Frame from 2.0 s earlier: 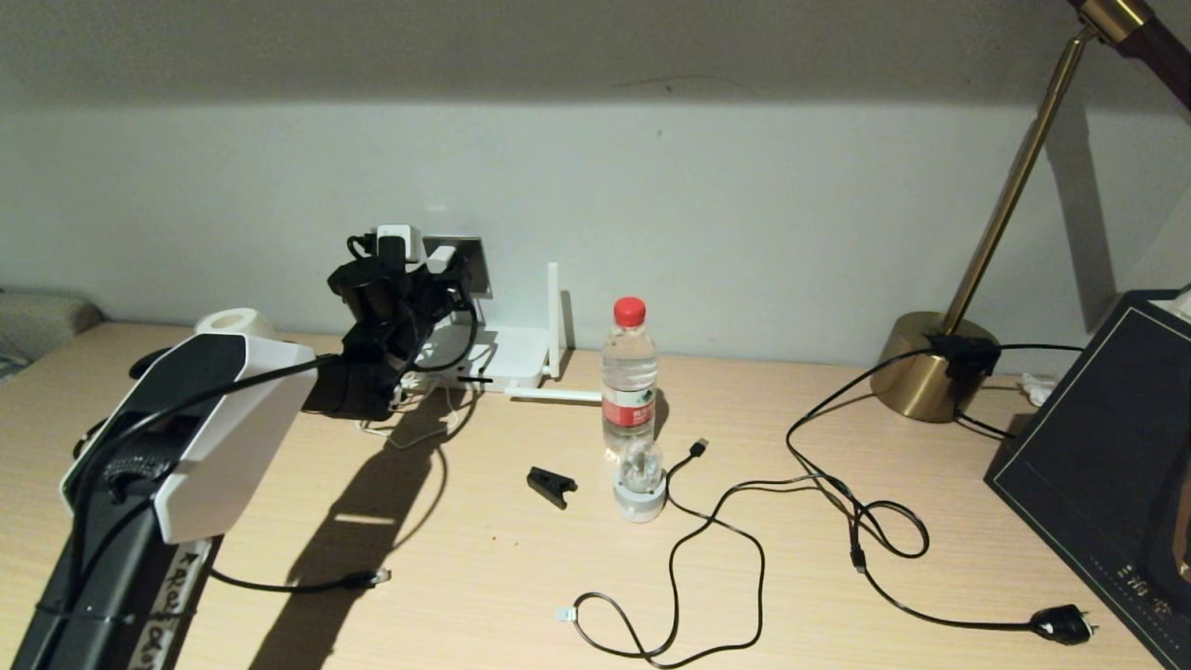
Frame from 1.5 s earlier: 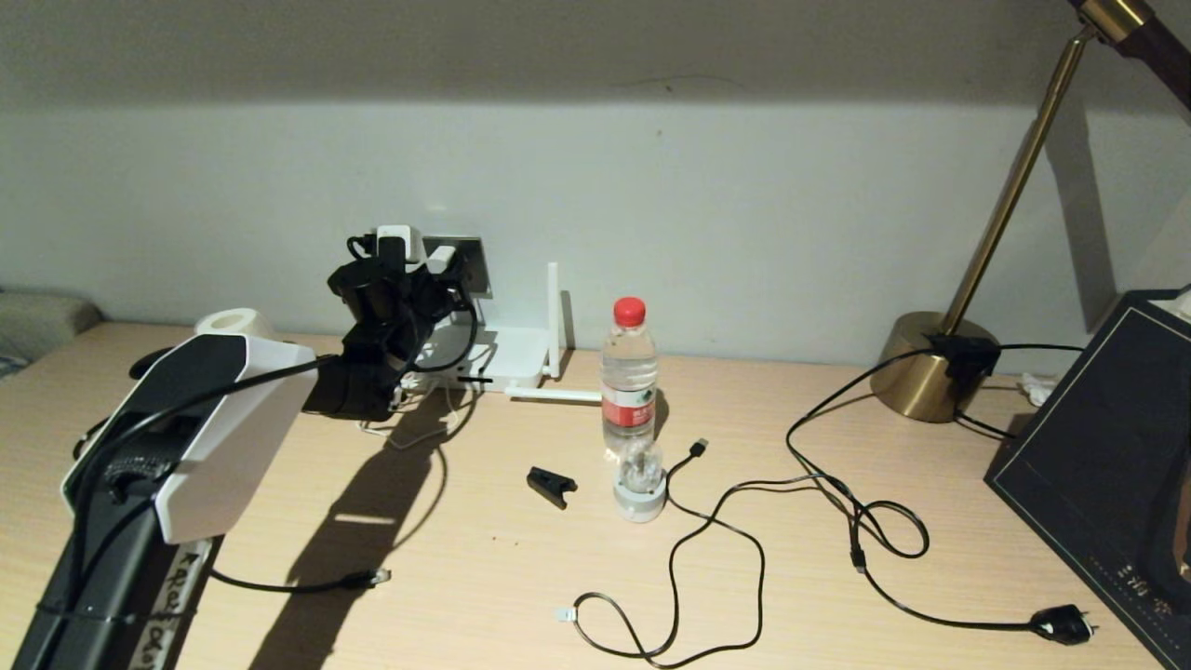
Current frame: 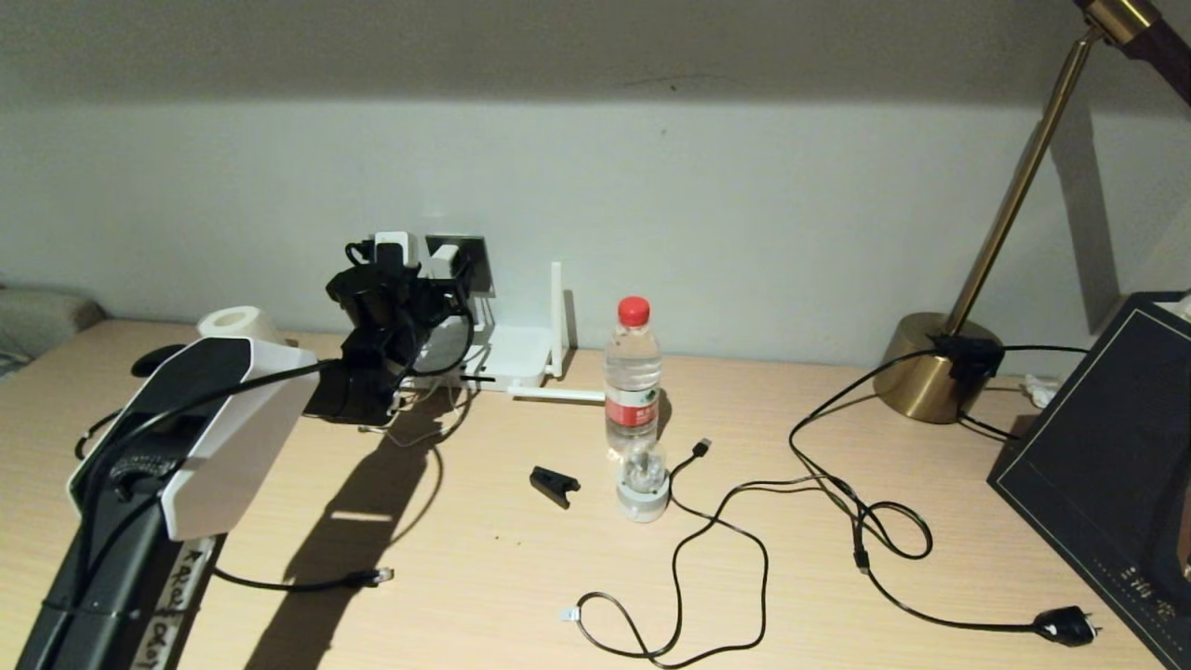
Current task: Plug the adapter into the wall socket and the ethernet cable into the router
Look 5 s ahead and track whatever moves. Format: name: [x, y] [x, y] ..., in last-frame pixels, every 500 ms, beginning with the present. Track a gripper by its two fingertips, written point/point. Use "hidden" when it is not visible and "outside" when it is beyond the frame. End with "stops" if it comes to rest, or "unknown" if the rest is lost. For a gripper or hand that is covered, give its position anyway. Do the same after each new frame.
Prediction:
left gripper: [413, 261]/[474, 262] [404, 266]/[488, 266] [401, 266]/[489, 268] [391, 282]/[472, 286] [365, 319]/[448, 328] [348, 392]/[392, 440] [336, 477]/[324, 576] [331, 537]/[286, 667] [341, 547]/[308, 668] [350, 553]/[323, 668] [355, 555]/[326, 668]

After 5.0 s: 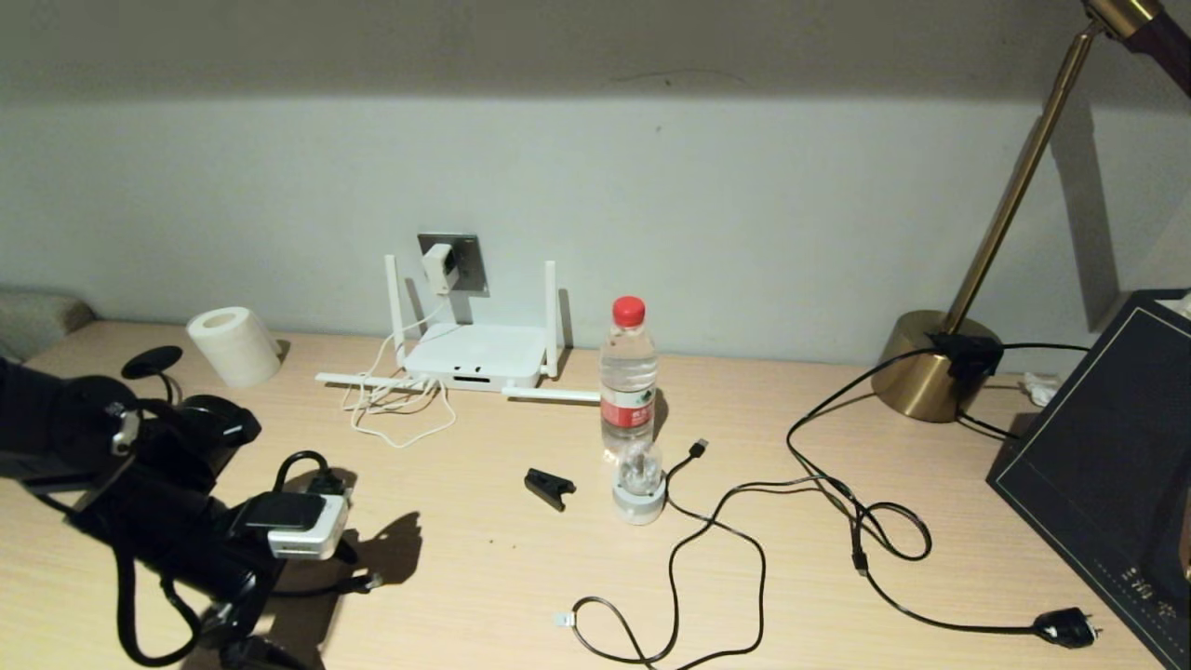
black ethernet cable: [227, 566] [227, 566] [227, 567] [226, 573] [235, 561] [260, 509] [268, 493] [275, 461] [290, 433] [301, 427] [313, 421]
left gripper: [355, 555]/[326, 668] [358, 558]/[330, 662] [360, 567]/[335, 650] [353, 605]/[348, 620] [366, 596]/[360, 610] [405, 538]/[400, 551] [411, 517]/[408, 533] [425, 475]/[423, 492] [439, 436]/[438, 453] [455, 428]/[453, 446] [471, 421]/[469, 439]

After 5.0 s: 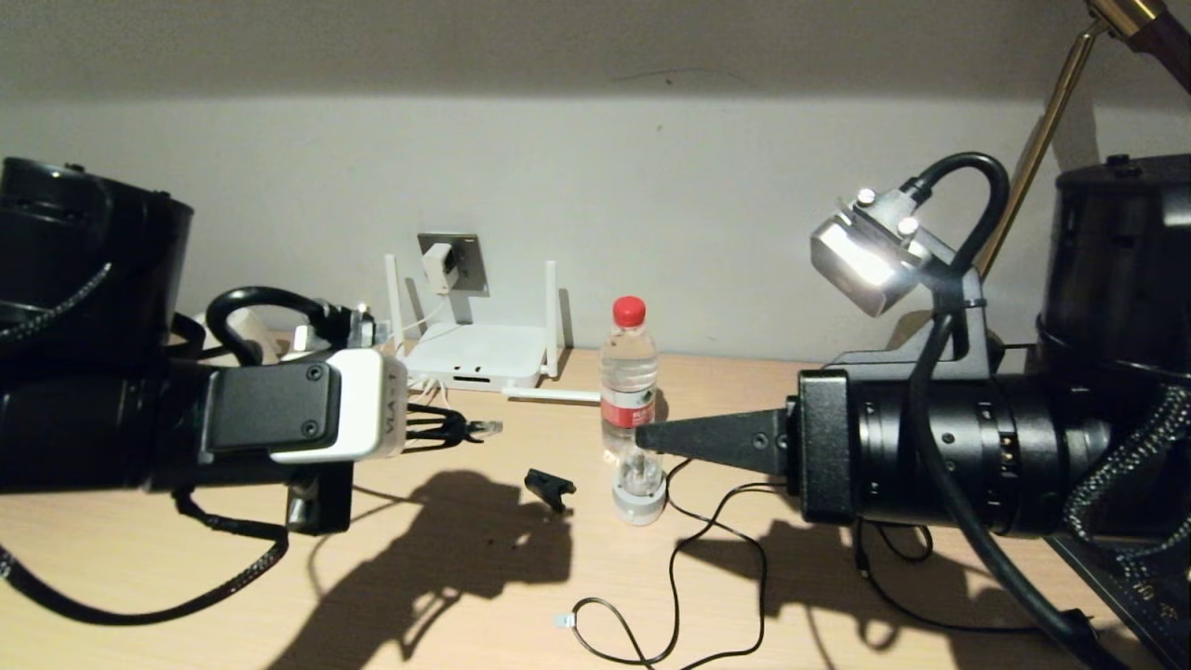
black ethernet cable: [313, 421] [329, 408] [338, 407] [337, 413] [334, 425] [335, 424] [337, 428] [340, 442] [359, 428] [391, 384] [409, 347]
left gripper: [471, 421]/[469, 439] [495, 405]/[493, 424] [507, 408]/[505, 427] [510, 415]/[508, 435] [507, 426]/[505, 449] [510, 423]/[508, 447] [516, 420]/[514, 449] [517, 398]/[515, 463] [489, 378]/[486, 510] [502, 247]/[536, 431] [535, 170]/[580, 390]
right gripper: [635, 435]/[642, 441] [541, 444]/[561, 451] [485, 437]/[514, 446] [470, 434]/[501, 443] [472, 427]/[496, 436] [495, 426]/[501, 432] [499, 431]/[503, 435] [504, 442]/[508, 448] [538, 391]/[540, 402] [604, 333]/[604, 311] [595, 310]/[594, 277]

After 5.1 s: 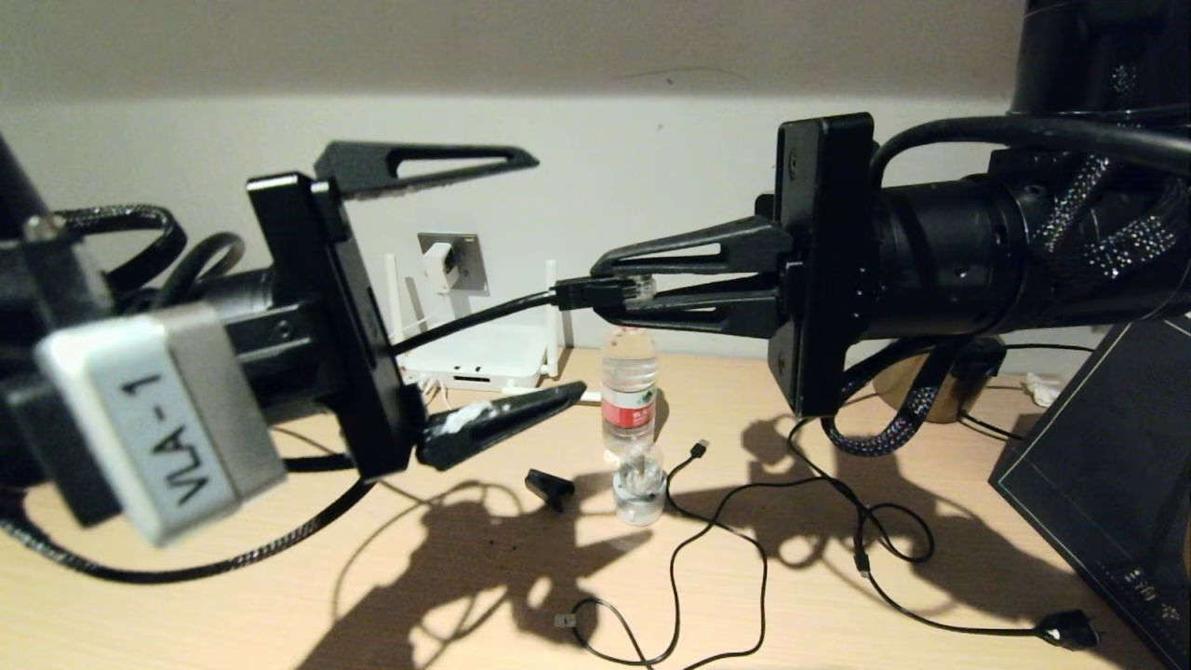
black ethernet cable: [411, 342] [457, 330] [502, 318] [502, 321] [501, 322] [498, 327] [494, 329] [492, 330] [491, 331] [487, 339] [488, 341]
left gripper: [540, 160]/[586, 385] [617, 154]/[649, 373] [694, 147]/[713, 361] [685, 153]/[707, 367] [679, 154]/[703, 368] [685, 187]/[702, 344] [692, 246]/[697, 294] [694, 264]/[696, 281] [694, 266]/[696, 283] [690, 243]/[697, 319] [682, 195]/[702, 346]
right gripper: [594, 307]/[592, 274] [655, 288]/[653, 256] [717, 270]/[715, 238] [717, 272]/[715, 239] [714, 274]/[712, 240] [708, 280]/[706, 246] [702, 284]/[701, 249] [699, 287]/[699, 251] [698, 289]/[698, 253] stops

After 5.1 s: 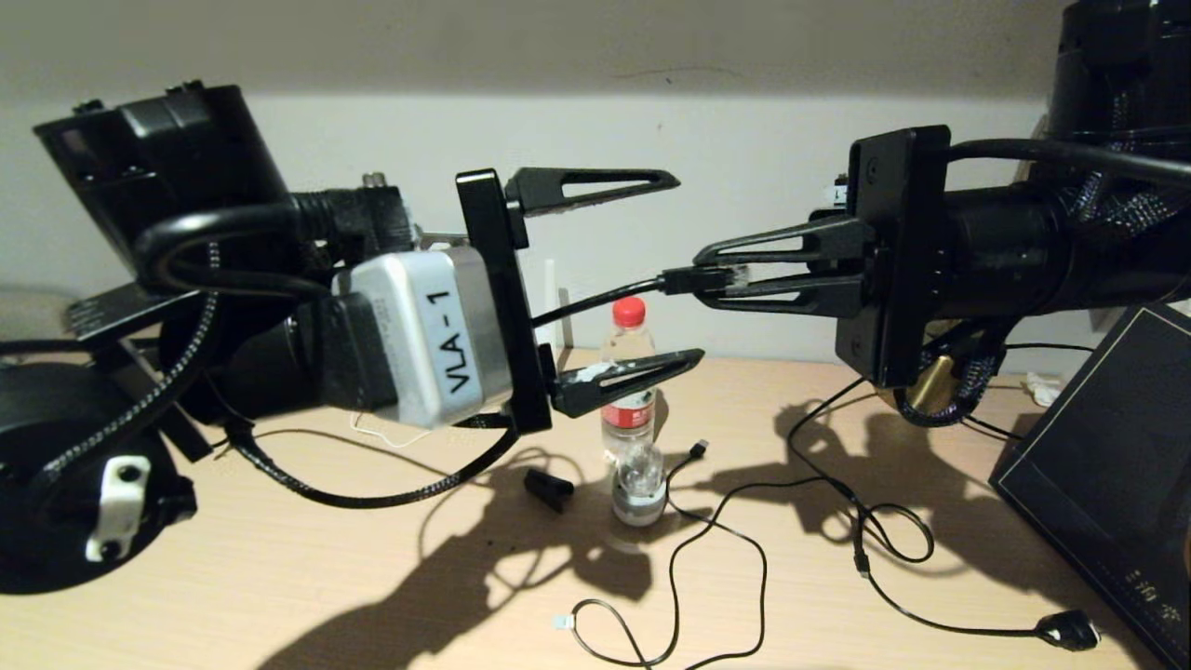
black ethernet cable: [489, 341] [491, 341] [462, 338] [419, 334] [376, 330] [311, 370] [237, 425] [206, 504] [196, 553] [212, 549] [229, 531]
left gripper: [679, 180]/[703, 352] [681, 206]/[699, 329] [654, 219]/[668, 307] [614, 227]/[624, 285] [574, 234]/[579, 263] [502, 264]/[508, 281] [419, 303]/[426, 315] [382, 389]/[389, 401] [355, 467]/[364, 478] [370, 452]/[379, 462] [389, 431]/[398, 439]
right gripper: [694, 296]/[692, 259] [696, 296]/[695, 259] [717, 299]/[715, 242] [748, 304]/[744, 217] [779, 309]/[772, 193] outside outside outside outside outside outside

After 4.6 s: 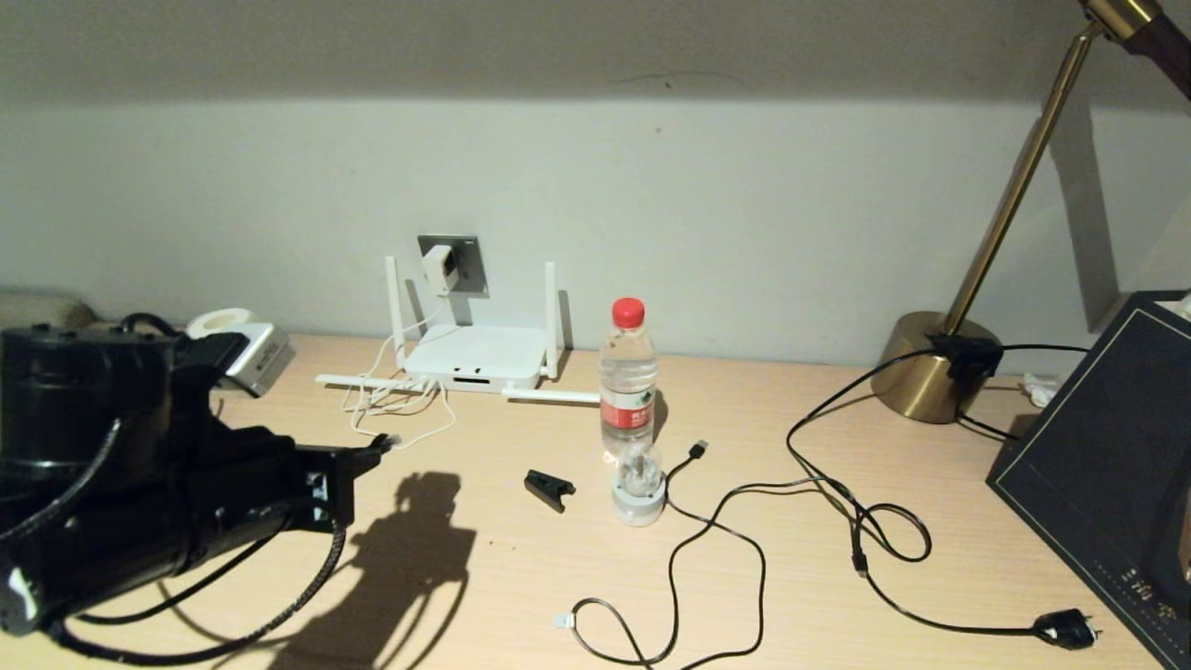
black ethernet cable: [216, 547] [233, 527] [250, 507] [260, 494] [266, 485] [272, 476] [274, 472] [276, 468] [280, 466] stops
left gripper: [374, 447]/[383, 456] [393, 427]/[402, 434] [411, 406]/[421, 413] [422, 397]/[432, 402] [427, 394]/[438, 399] [433, 391]/[444, 395] [433, 387]/[444, 391] [433, 384]/[445, 388] [437, 383]/[448, 387] stops

